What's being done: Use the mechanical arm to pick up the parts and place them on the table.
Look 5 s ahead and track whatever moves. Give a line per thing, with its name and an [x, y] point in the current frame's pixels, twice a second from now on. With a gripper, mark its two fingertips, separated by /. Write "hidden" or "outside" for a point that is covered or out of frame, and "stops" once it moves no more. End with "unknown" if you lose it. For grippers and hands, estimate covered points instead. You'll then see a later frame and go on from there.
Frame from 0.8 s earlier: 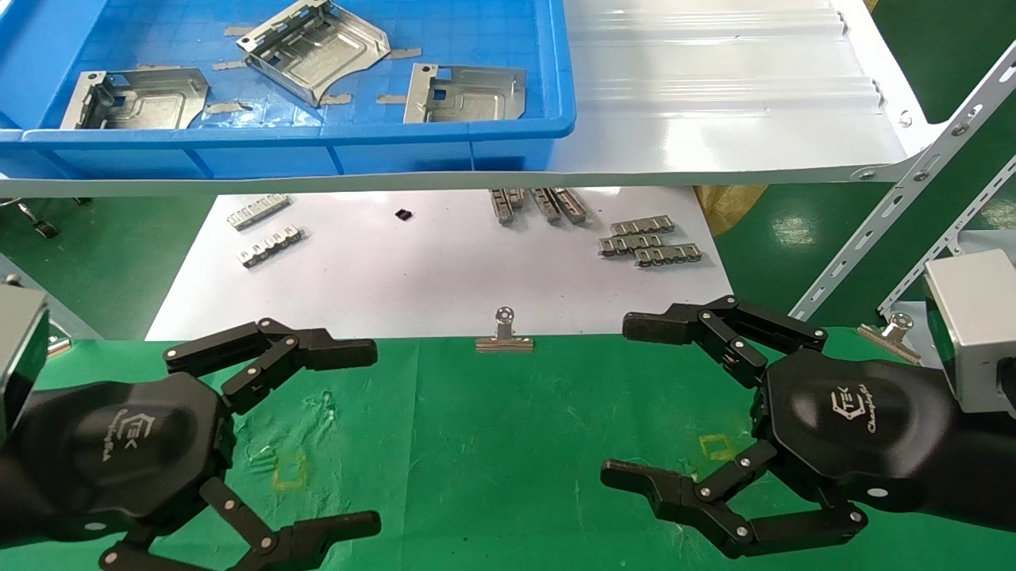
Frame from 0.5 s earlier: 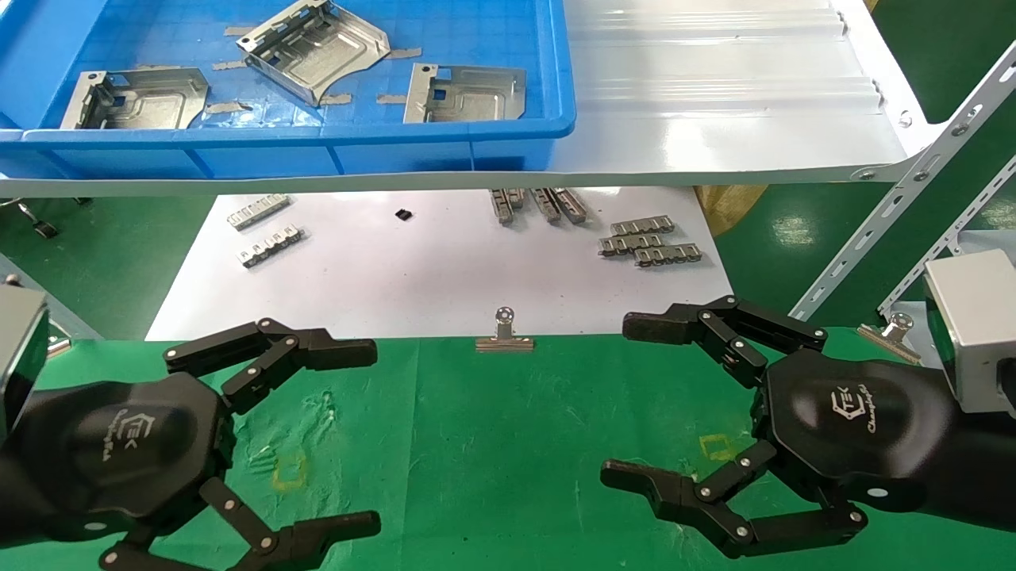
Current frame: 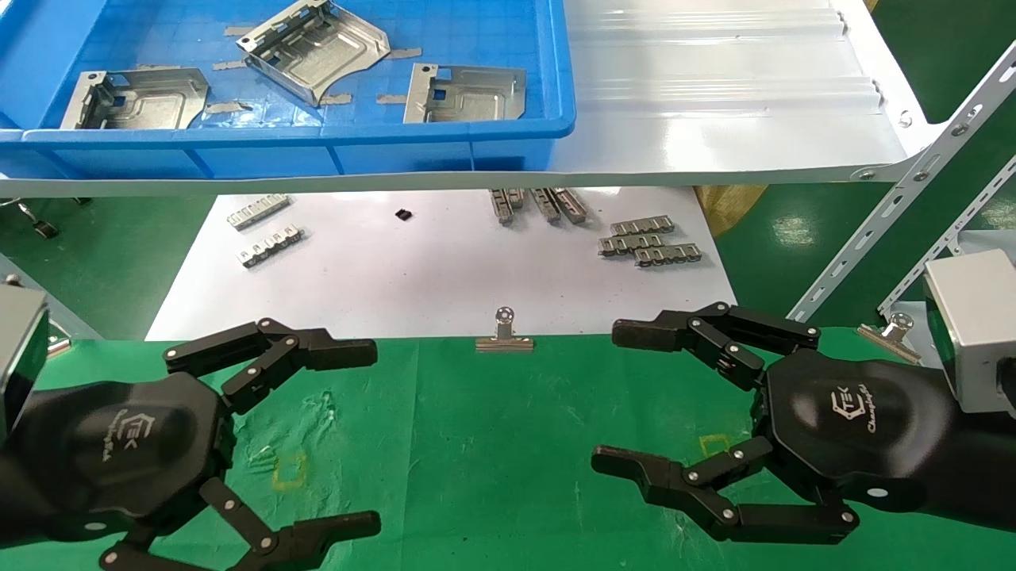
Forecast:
silver sheet-metal bracket: [314, 51] [314, 51] [314, 51] [314, 51] [314, 51] [313, 51] [304, 23] [296, 66] [279, 253] [262, 415] [275, 456]
robot's left gripper: [396, 508]/[391, 367] [402, 426]/[388, 296] [407, 23]/outside [355, 9]/outside [336, 36]/outside [316, 25]/[283, 0] outside [347, 6]/outside [324, 215]/[323, 204] [309, 369]/[310, 360] [311, 426]/[312, 418]
robot's right gripper: [685, 434]/[687, 333] [671, 407]/[673, 351] [666, 386]/[667, 368] [666, 380]/[666, 374] [666, 380]/[666, 374] [666, 380]/[666, 374] [667, 389]/[668, 365] [674, 415]/[677, 345] [688, 438]/[689, 331] [693, 444]/[694, 328] [693, 444]/[694, 328]

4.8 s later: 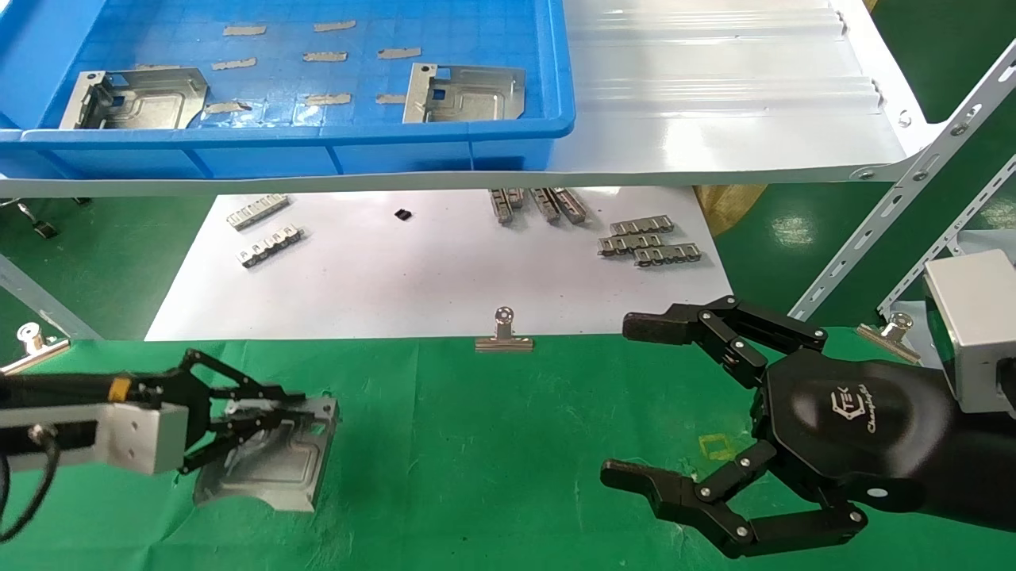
silver sheet-metal bracket: [271, 454] [281, 459] [290, 463] stops
robot's left gripper: [310, 411]/[310, 403] [313, 436]/[314, 425] [321, 450]/[317, 414] [326, 459]/[315, 391] [347, 458]/[335, 370] [368, 459]/[356, 358] [384, 476]/[376, 357] [396, 513]/[392, 370] stops

